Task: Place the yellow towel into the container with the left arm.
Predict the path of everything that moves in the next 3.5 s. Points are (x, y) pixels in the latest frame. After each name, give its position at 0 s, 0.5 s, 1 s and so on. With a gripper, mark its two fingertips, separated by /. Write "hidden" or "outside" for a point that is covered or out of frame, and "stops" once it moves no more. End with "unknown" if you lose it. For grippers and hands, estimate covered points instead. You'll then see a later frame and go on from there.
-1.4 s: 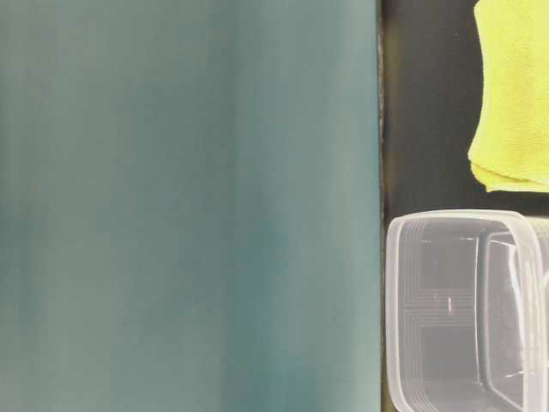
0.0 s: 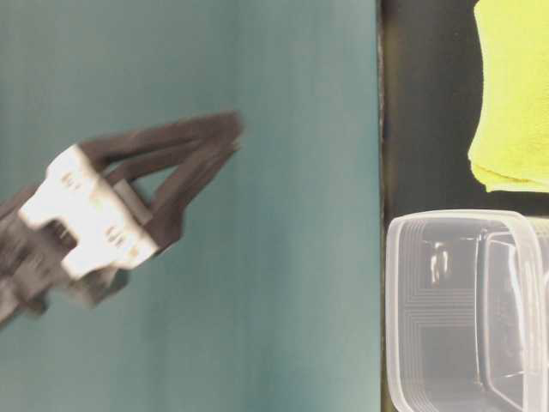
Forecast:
yellow towel: (520, 96) (520, 96) (521, 95) (472, 145) (389, 230) (306, 316) (363, 318) (499, 318)
black robot gripper: (239, 123)/(238, 140) (457, 86)/(457, 96) (547, 67)/(547, 65) (489, 126)/(487, 117) (386, 230)/(381, 221) (284, 333)/(276, 324) (339, 331)/(332, 324) (388, 348)/(356, 322)

